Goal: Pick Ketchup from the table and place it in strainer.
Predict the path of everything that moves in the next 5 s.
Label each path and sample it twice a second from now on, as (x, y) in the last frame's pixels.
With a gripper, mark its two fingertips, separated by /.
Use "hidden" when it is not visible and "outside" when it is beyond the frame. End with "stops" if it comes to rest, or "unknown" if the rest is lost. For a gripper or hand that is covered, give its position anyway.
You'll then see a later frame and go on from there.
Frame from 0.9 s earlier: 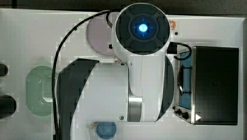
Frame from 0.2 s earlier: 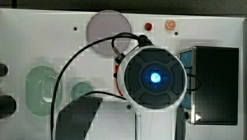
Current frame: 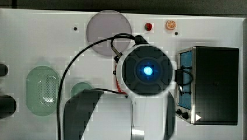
red ketchup bottle: (122, 80) hidden (122, 80) (122, 80) (123, 79) (123, 76) (123, 74) (114, 65) (74, 70) (44, 84) (43, 86)
gripper: (141, 84)/(123, 65) (135, 89)/(116, 82) (134, 81)/(116, 82) (133, 80)/(117, 83) (130, 86)/(115, 89) (129, 83)/(118, 85) (130, 83)/(118, 86) (123, 74)/(108, 77) (74, 84)/(59, 87) (43, 96)/(28, 97) (43, 99)/(29, 98)

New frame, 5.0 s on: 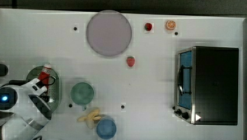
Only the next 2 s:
red ketchup bottle: (43, 86) (46, 89) (46, 91) hidden (46, 91)
gripper: (44, 98)/(29, 98) (51, 100)/(33, 97) (51, 93)/(30, 83) (88, 85)/(67, 66) (152, 85)/(136, 63)

